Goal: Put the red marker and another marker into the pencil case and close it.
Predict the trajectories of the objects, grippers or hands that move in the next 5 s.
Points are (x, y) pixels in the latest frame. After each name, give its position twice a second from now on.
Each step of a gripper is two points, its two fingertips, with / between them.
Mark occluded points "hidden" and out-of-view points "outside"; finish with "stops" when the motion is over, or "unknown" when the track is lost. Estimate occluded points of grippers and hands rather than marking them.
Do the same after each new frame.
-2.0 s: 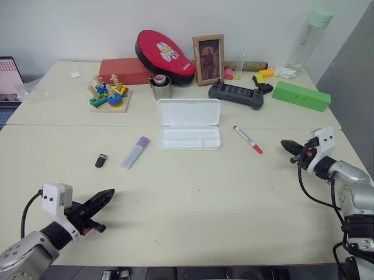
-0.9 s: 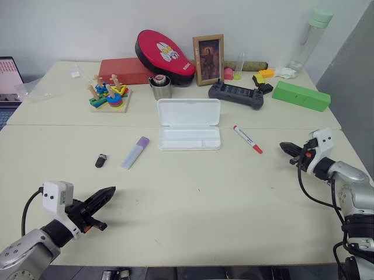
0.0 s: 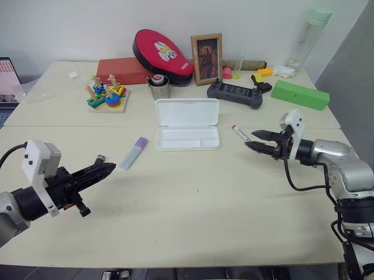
white plastic pencil case: (188, 125) (188, 125) (189, 125) (191, 124) (191, 127) (195, 143) (197, 158) (195, 166) (196, 171) stops
left gripper: (114, 163)/(116, 165) (121, 169)/(123, 172) (131, 173)/(134, 175) (139, 169)/(141, 171) (142, 167)/(144, 170) (140, 165)/(143, 167) (138, 163)/(140, 165) (137, 164)/(139, 166) (138, 161)/(140, 164) (154, 144)/(156, 147) (184, 121)/(186, 123)
right gripper: (251, 133)/(245, 143) (213, 136)/(210, 159) (208, 143)/(206, 162) (207, 147)/(207, 155) (209, 150)/(209, 156) (220, 171)/(220, 176) (222, 186)/(222, 192) (220, 192)/(221, 200) (216, 181)/(223, 207) (221, 151)/(226, 180) (247, 121)/(239, 142)

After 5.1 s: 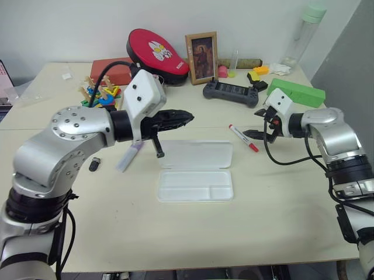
red and white marker: (245, 139) (245, 139) (245, 139) (245, 139) (248, 136) (247, 132) (233, 140) (214, 158) (198, 173) stops
left gripper: (192, 114)/(194, 117) (196, 117)/(199, 120) (190, 139)/(192, 142) (188, 141)/(189, 144) (186, 138)/(188, 140) (181, 134)/(184, 137) (179, 131)/(181, 134) (179, 129)/(181, 132) (179, 125)/(182, 128) (178, 117)/(181, 120) (148, 131)/(151, 132)
right gripper: (254, 114)/(243, 132) (248, 124)/(235, 137) (247, 125)/(234, 140) (245, 128)/(235, 138) (245, 131)/(241, 136) (242, 127)/(240, 134) (227, 136)/(227, 144) (207, 153)/(207, 161) (191, 163)/(191, 174) (192, 141)/(189, 166) (200, 117)/(196, 143)

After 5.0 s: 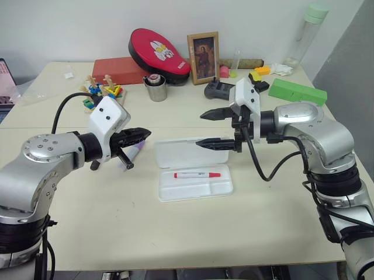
purple-capped highlighter: (133, 153) (133, 153) (133, 153) (132, 154) (131, 154) (130, 155) (145, 152) (164, 150) (175, 175) (181, 186) (183, 189)
left gripper: (148, 131)/(151, 132) (122, 144)/(136, 153) (123, 145)/(143, 156) (128, 145)/(146, 152) (130, 146)/(143, 152) (131, 147)/(140, 152) (148, 145)/(156, 153) (168, 142)/(175, 155) (182, 168)/(186, 182) (188, 179)/(190, 193) (191, 182)/(192, 195)
right gripper: (200, 117)/(196, 143) (201, 113)/(197, 139) (203, 112)/(199, 138) (205, 110)/(201, 136) (206, 110)/(201, 136) (207, 110)/(202, 136) (212, 114)/(208, 140) (217, 118)/(215, 145) (219, 119)/(217, 146) (222, 121)/(221, 148) (231, 132)/(232, 159)

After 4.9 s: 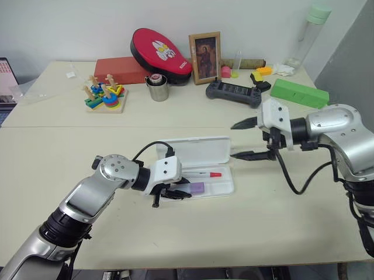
small black USB stick: (98, 163) (98, 163) (98, 163) (98, 163) (98, 163) (98, 163) (98, 163) (98, 163) (97, 164) (99, 161) (129, 143)
left gripper: (191, 183)/(192, 195) (192, 182)/(193, 195) (192, 178)/(193, 197) (196, 166)/(198, 196) (164, 109)/(182, 136) (99, 127)/(126, 139) (94, 145)/(119, 151) (93, 156)/(114, 158) (93, 163)/(104, 165) (95, 162)/(103, 164) (126, 143)/(132, 147)
right gripper: (230, 128)/(230, 155) (235, 148)/(239, 176) (234, 148)/(239, 176) (233, 143)/(237, 172) (225, 124)/(227, 155) (213, 113)/(213, 143) (214, 114)/(214, 144) (216, 115)/(215, 145) (217, 115)/(216, 145) (217, 115)/(216, 145) (225, 121)/(225, 150)

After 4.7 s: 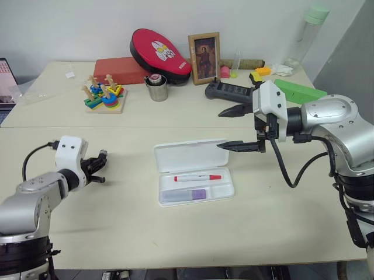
small black USB stick: (102, 156) (147, 134) (183, 133) (205, 165) (216, 182) (218, 186) (220, 191) stops
left gripper: (98, 157)/(106, 159) (144, 134)/(150, 138) (180, 132)/(184, 138) (202, 163)/(206, 169) (213, 178)/(216, 186) (217, 180)/(219, 191) (221, 182)/(222, 196) (208, 173)/(212, 193) (170, 152)/(180, 175) (132, 131)/(148, 157) (122, 127)/(140, 153)
right gripper: (218, 116)/(217, 145) (230, 125)/(230, 153) (238, 130)/(239, 157) (240, 129)/(240, 157) (240, 129)/(241, 156) (240, 129)/(241, 156) (241, 129)/(241, 156) (238, 126)/(238, 151) (233, 116)/(230, 137) (227, 106)/(222, 124) (210, 117)/(208, 123)

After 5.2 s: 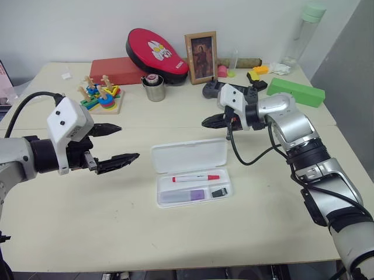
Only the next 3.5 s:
white plastic pencil case: (193, 173) (193, 173) (194, 178) (195, 183) (196, 186) stops
left gripper: (122, 128)/(140, 155) (122, 129)/(140, 155) (130, 139)/(145, 166) (138, 148)/(150, 178) (142, 153)/(152, 184) (139, 153)/(153, 180) (122, 159)/(144, 174) (106, 164)/(133, 171)
right gripper: (202, 123)/(202, 125) (205, 138)/(204, 140) (200, 154)/(200, 156) (196, 170)/(195, 172) (193, 181)/(193, 183) (199, 170)/(199, 172) (227, 158)/(227, 161) (257, 164)/(257, 166)

